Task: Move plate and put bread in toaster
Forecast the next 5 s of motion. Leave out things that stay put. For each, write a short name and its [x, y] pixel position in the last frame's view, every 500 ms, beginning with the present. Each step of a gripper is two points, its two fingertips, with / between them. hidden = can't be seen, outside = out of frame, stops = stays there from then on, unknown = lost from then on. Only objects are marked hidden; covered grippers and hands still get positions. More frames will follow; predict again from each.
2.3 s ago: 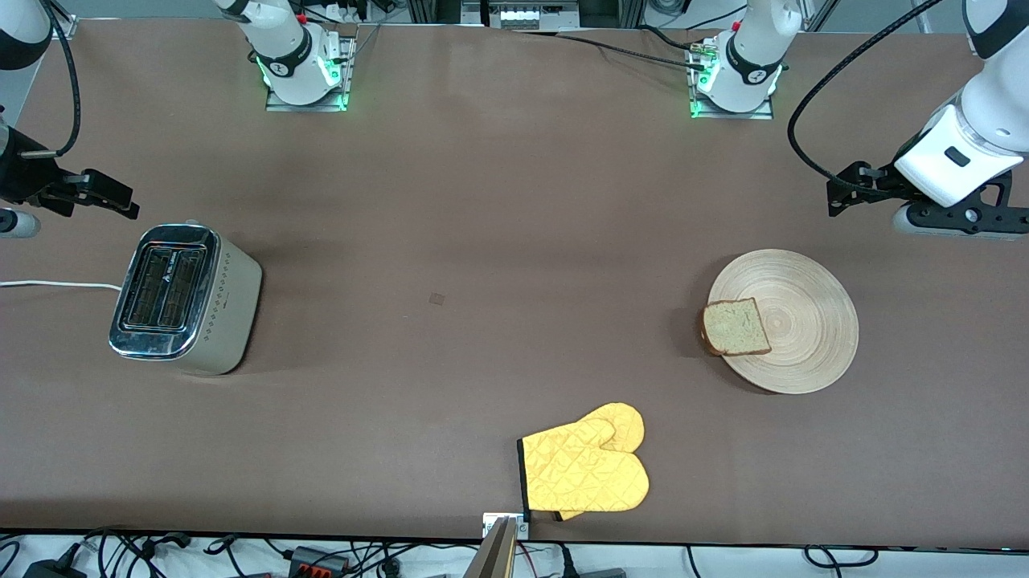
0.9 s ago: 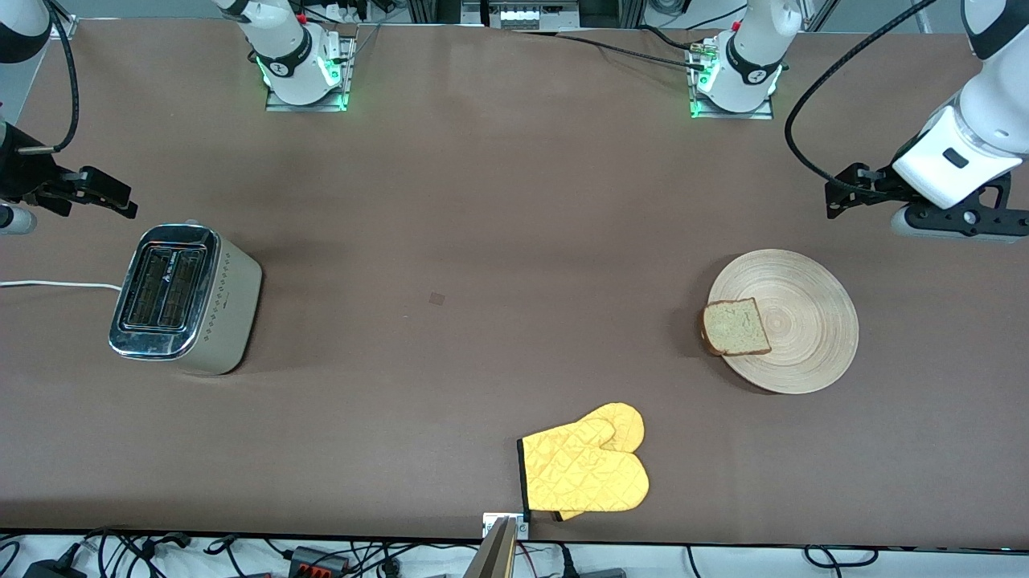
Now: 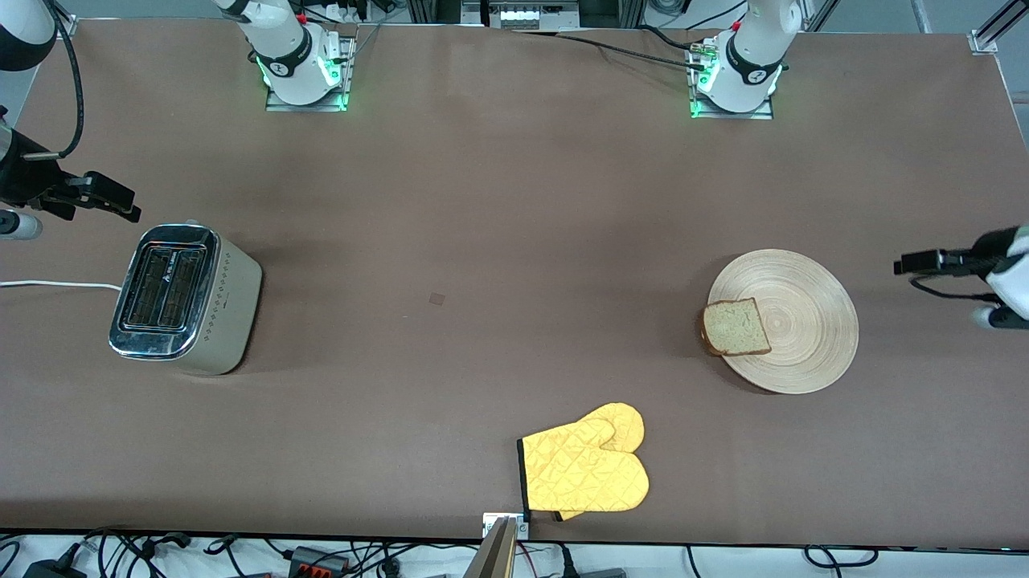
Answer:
round wooden plate: [783, 321] [783, 321] [783, 321] [783, 321] [783, 321] [782, 320] [763, 317] [716, 309] [650, 302] [570, 295] [542, 291]
slice of bread: [735, 328] [735, 328] [735, 328] [735, 328] [735, 328] [733, 328] [712, 322] [662, 308] [596, 299] [518, 295] [491, 289]
robot's left gripper: [896, 267]/[950, 269] [889, 305]/[922, 305] [857, 321]/[873, 325] [840, 326]/[852, 330] [833, 325]/[839, 329] [835, 324]/[836, 326] [830, 317]/[831, 319] [785, 318]/[786, 320] [689, 323]/[689, 325] [614, 309]/[615, 310] [592, 300]/[595, 302]
robot's right gripper: [75, 215]/[135, 217] [76, 216]/[135, 218] [76, 220]/[135, 223] [78, 223]/[137, 225] [79, 223]/[137, 226] [77, 230]/[136, 233] [71, 215]/[131, 217] [72, 205]/[132, 207] [79, 212]/[139, 214] [158, 257]/[214, 252] [237, 274]/[288, 263]

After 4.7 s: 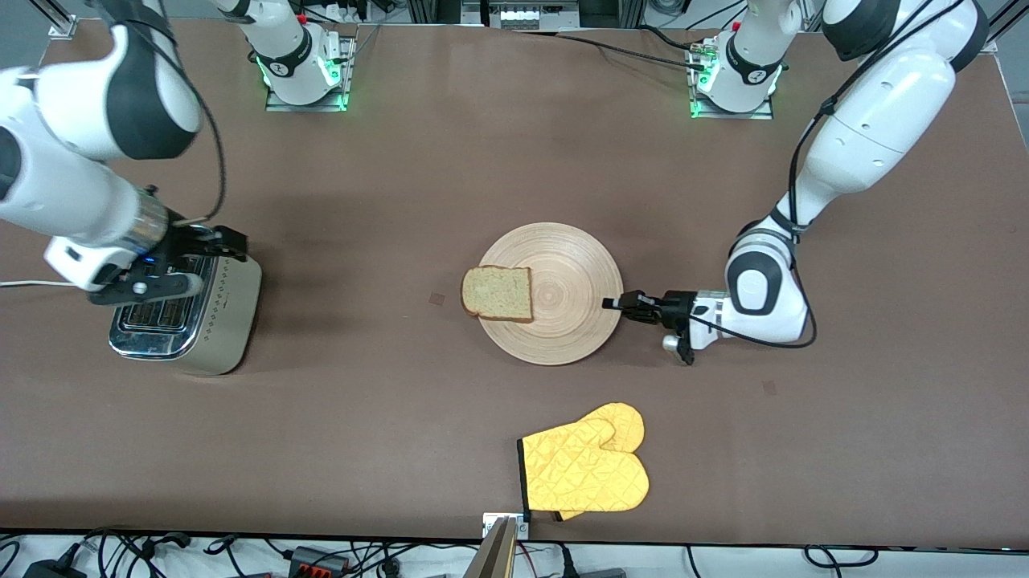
slice of bread: [497, 292] [489, 287] [489, 287] [489, 287] [489, 287] [489, 287] [491, 291] [430, 304] [346, 298] [260, 288] [174, 278]
robot's left gripper: [602, 303]/[604, 305] [593, 299]/[600, 306] [655, 302]/[669, 324] [735, 312]/[763, 340] [777, 312]/[819, 341] [792, 271]/[852, 287] [864, 225]/[932, 230] [853, 224]/[918, 229] stops
robot's right gripper: [188, 264]/[242, 257] [271, 278]/[319, 266] [333, 287]/[372, 280] [387, 294]/[424, 289] [434, 291]/[468, 291] [449, 288]/[475, 288] [465, 291]/[472, 291] [416, 302]/[421, 301] [251, 277]/[256, 278] [134, 255]/[141, 255] [131, 271]/[138, 272]

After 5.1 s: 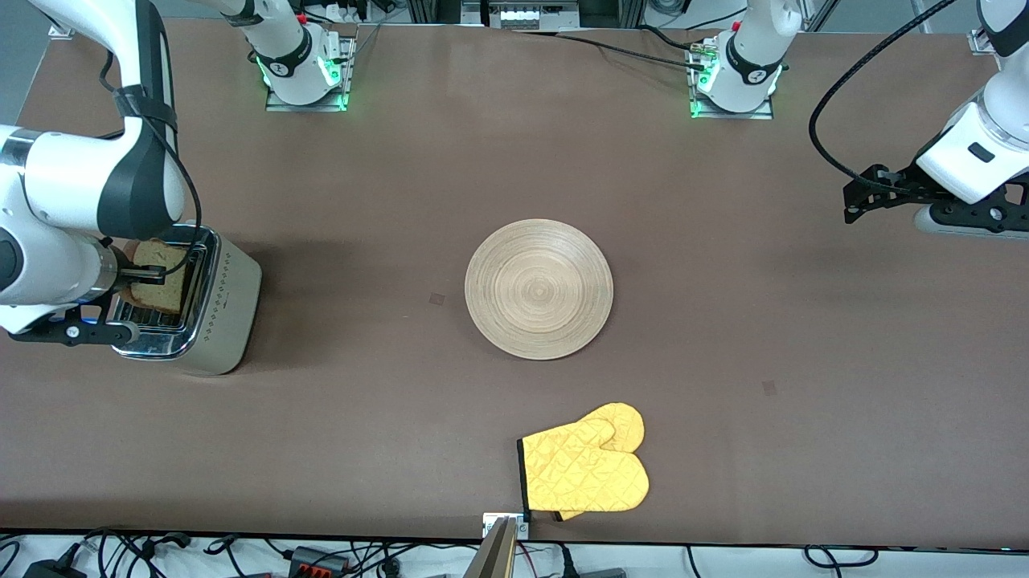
slice of bread: [158, 276] [165, 278] [172, 281] [175, 286] stops
robot's right gripper: [132, 273]/[139, 273] [143, 279]/[150, 280] [153, 282]/[160, 283] [150, 281]/[179, 283] [117, 288]/[179, 293] [92, 280]/[158, 284] [90, 281]/[154, 287] [85, 284]/[146, 289] [51, 281]/[112, 285] [74, 248]/[134, 251] [81, 209]/[141, 212]

